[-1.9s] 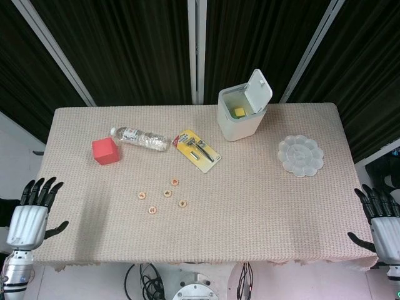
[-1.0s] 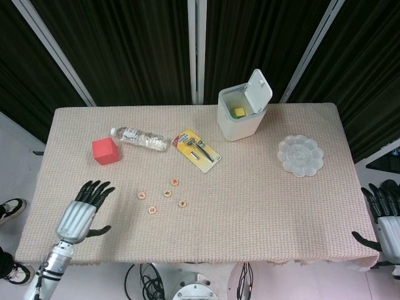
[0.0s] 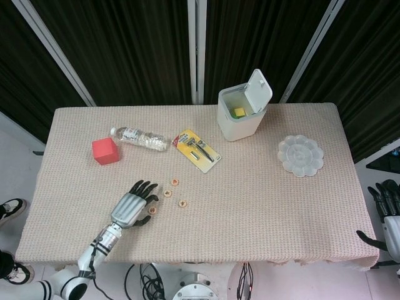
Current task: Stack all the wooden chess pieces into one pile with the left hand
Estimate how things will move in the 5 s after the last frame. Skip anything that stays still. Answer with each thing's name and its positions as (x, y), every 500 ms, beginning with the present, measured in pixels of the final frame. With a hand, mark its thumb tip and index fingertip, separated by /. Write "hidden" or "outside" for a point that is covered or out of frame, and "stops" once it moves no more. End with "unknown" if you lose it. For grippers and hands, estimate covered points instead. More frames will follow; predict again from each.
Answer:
wooden chess piece with red character: (152, 210) (152, 210) (152, 210) (147, 201) (142, 197) (141, 196) (141, 196) hidden hidden hidden (141, 196)
wooden chess piece with black character: (168, 193) (168, 193) (168, 193) (168, 193) (168, 193) (168, 193) (168, 193) (168, 193) (168, 194) (165, 192) (149, 193)
left robot hand: (150, 216)/(157, 200) (151, 214)/(157, 203) (152, 214)/(155, 205) (146, 205)/(149, 197) (141, 201)/(144, 192) (140, 200)/(143, 191) (146, 201)/(152, 188) (166, 199)/(172, 187) (166, 198)/(169, 189) (164, 197)/(167, 188) (148, 198)/(151, 189)

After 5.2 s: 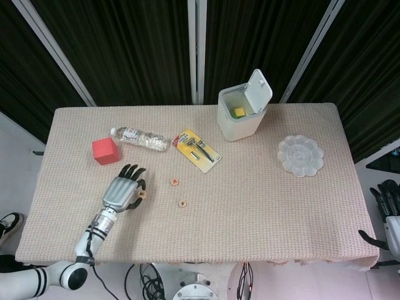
wooden chess piece with black character: (182, 203) (182, 203) (182, 203) (182, 203) (182, 203) (182, 203) (182, 203) (182, 204) (175, 201) (140, 188) (140, 194)
left robot hand: (141, 198)/(144, 189) (141, 199)/(143, 190) (140, 199)/(142, 191) (141, 199)/(144, 189) (153, 204)/(159, 193) (177, 213)/(184, 201) (180, 209)/(186, 198) (179, 208)/(183, 200) (173, 205)/(176, 197) (138, 192)/(140, 183) (137, 198)/(138, 189)

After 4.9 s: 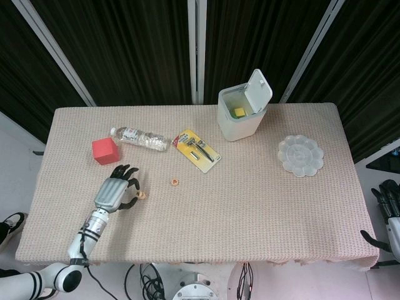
wooden chess piece with red character: (175, 182) (175, 182) (175, 182) (175, 182) (175, 182) (175, 182) (175, 183) (175, 185) (176, 183) (143, 192) (142, 193)
left robot hand: (136, 197)/(138, 189) (139, 199)/(141, 190) (144, 198)/(147, 188) (158, 196)/(163, 184) (167, 192)/(172, 179) (170, 189)/(173, 178) (171, 189)/(174, 179) (174, 189)/(176, 181) (173, 187)/(176, 179) (141, 196)/(143, 187) (140, 198)/(142, 189)

